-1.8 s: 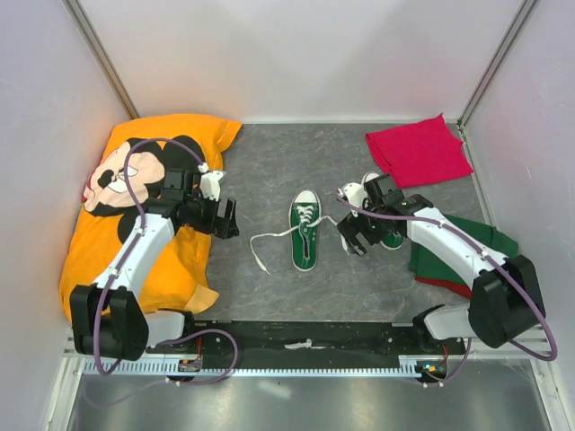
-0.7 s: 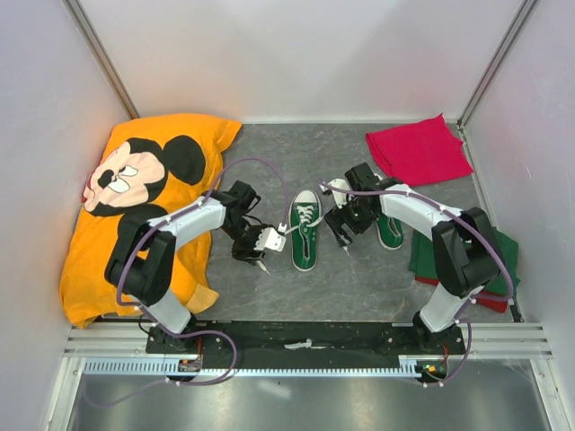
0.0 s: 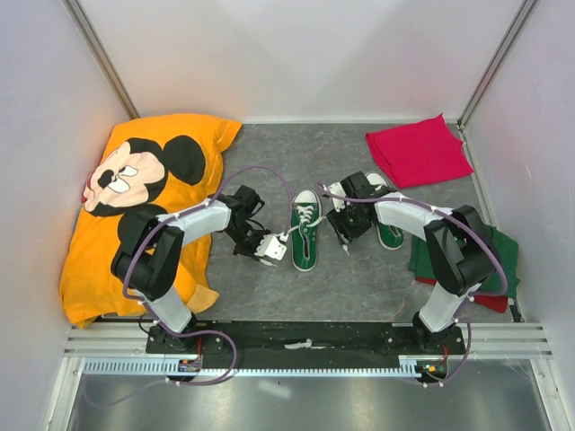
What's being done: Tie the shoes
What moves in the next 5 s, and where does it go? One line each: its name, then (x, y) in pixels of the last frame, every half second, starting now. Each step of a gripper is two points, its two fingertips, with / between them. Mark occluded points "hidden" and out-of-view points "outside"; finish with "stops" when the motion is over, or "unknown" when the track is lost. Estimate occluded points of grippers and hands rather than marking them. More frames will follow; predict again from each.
white shoelace: (301, 226) (302, 218) (302, 212) (295, 221) (292, 228) (290, 224) stops
robot's left gripper: (260, 259)/(260, 259) (269, 231)/(269, 231) (265, 197)/(265, 197) (269, 237)/(269, 237) (270, 259)/(270, 259) (283, 229)/(283, 229) (289, 164)/(289, 164) (281, 173)/(281, 173) (278, 179)/(278, 179) (278, 181)/(278, 181) (275, 187)/(275, 187)
robot's right gripper: (341, 243)/(350, 236) (348, 240)/(348, 240) (324, 186)/(324, 186) (259, 198)/(259, 198) (245, 239)/(248, 234) (264, 196)/(274, 185) (295, 208)/(304, 190) (264, 236)/(265, 220) (260, 247)/(259, 232) (258, 252)/(256, 242) (261, 248)/(261, 248)

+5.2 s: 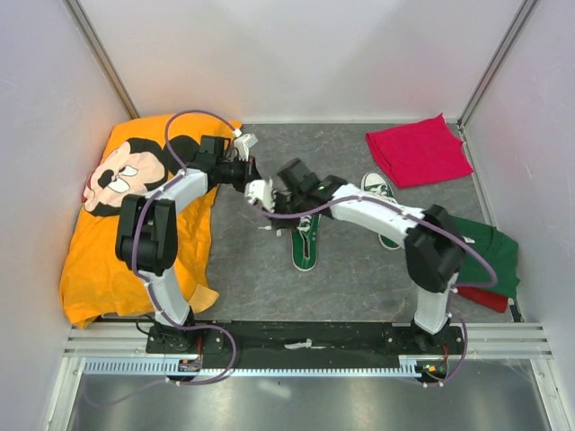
white shoelace: (288, 220) (294, 228) (298, 230) stops
robot's left gripper: (269, 190)/(269, 190) (252, 230)/(252, 230) (257, 236)/(259, 242) (285, 209)/(286, 212) (295, 222)/(295, 222) (297, 228)/(298, 228) stops
robot's right gripper: (273, 228)/(273, 228) (320, 245)/(320, 245) (317, 239)/(317, 239) (313, 236)/(313, 236) (310, 244)/(310, 244) (311, 241)/(311, 241) (307, 239)/(307, 239) (310, 235)/(310, 235) (314, 239)/(314, 239) stops

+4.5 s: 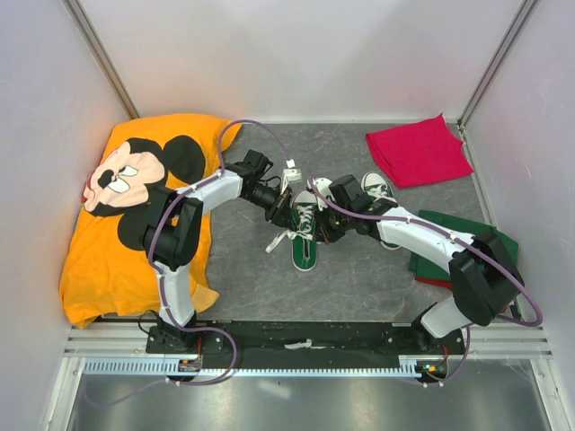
robot's left gripper: (297, 230)/(297, 230) (298, 227)/(298, 227) (299, 223)/(300, 225) (298, 225)/(300, 230) (299, 231)/(299, 231) (303, 227)/(303, 227) (304, 230)/(304, 230) (303, 232)/(303, 232) (298, 231)/(300, 234) (283, 210)/(287, 213) (295, 217)/(299, 217)
robot's right gripper: (314, 239)/(314, 239) (314, 239)/(314, 239) (313, 239)/(313, 239) (313, 238)/(313, 238) (317, 240)/(317, 240) (315, 235)/(315, 235) (310, 228)/(310, 228) (304, 229)/(304, 229) stops

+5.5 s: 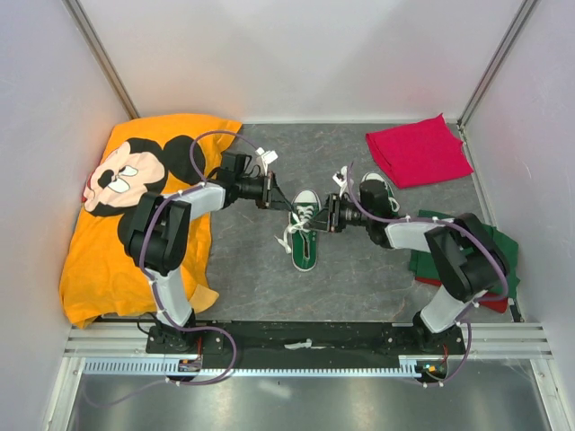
robot's left gripper: (293, 209)/(293, 209) (292, 204)/(292, 204) (293, 206)/(293, 206) (293, 204)/(293, 204) (289, 206)/(289, 206) (263, 198)/(263, 198) (223, 177)/(223, 177) (219, 176)/(219, 176) (228, 192)/(228, 192) (235, 217)/(238, 219) (233, 169)/(247, 183)
robot's right gripper: (304, 227)/(307, 226) (292, 232)/(300, 219) (276, 258)/(282, 240) (285, 253)/(286, 248) (298, 222)/(298, 222) (341, 228)/(341, 228) (359, 240)/(359, 240) (373, 242)/(373, 242) (375, 244)/(375, 244) (366, 231)/(373, 226) (357, 196)/(379, 177)

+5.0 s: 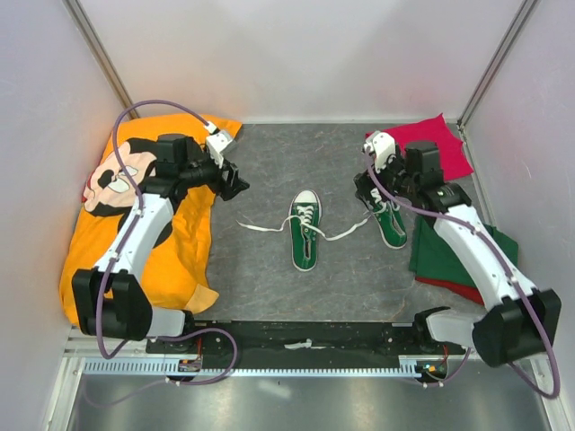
robot's left gripper: (235, 168)/(249, 184) (285, 208)/(285, 221) (290, 218)/(290, 223) (288, 221)/(288, 221) (292, 212)/(292, 212) (284, 213)/(285, 218) (279, 219)/(281, 227) (286, 222)/(286, 222) (294, 217)/(294, 217) stops
robot's right gripper: (357, 193)/(378, 173) (347, 216)/(360, 194) (354, 231)/(367, 211) (355, 235)/(368, 215) (352, 233)/(362, 219) (351, 235)/(361, 220) (352, 237)/(362, 221) (352, 235)/(362, 220) (351, 235)/(362, 216) (352, 234)/(357, 220) (348, 202)/(348, 202)

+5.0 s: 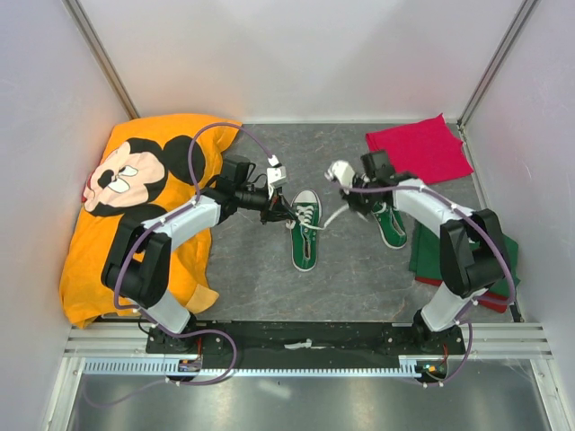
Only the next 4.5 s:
white shoelace: (309, 218) (301, 214) (299, 218) (299, 219) (299, 219) (299, 219) (298, 220) (296, 219) (297, 218) (303, 220)
robot's left gripper: (298, 217)/(298, 217) (297, 220)/(297, 220) (297, 219)/(297, 219) (298, 221)/(298, 221) (299, 220)/(299, 220) (278, 204)/(280, 216) (262, 216)/(261, 229) (257, 226)/(257, 226) (255, 231)/(255, 231) (316, 238)/(316, 238)
robot's right gripper: (350, 209)/(350, 209) (291, 183)/(291, 183) (302, 200)/(308, 190) (298, 216)/(301, 208) (297, 217)/(299, 214) (300, 217)/(300, 217) (301, 216)/(301, 216) (303, 218)/(303, 218) (303, 205)/(303, 205) (301, 206)/(301, 206)

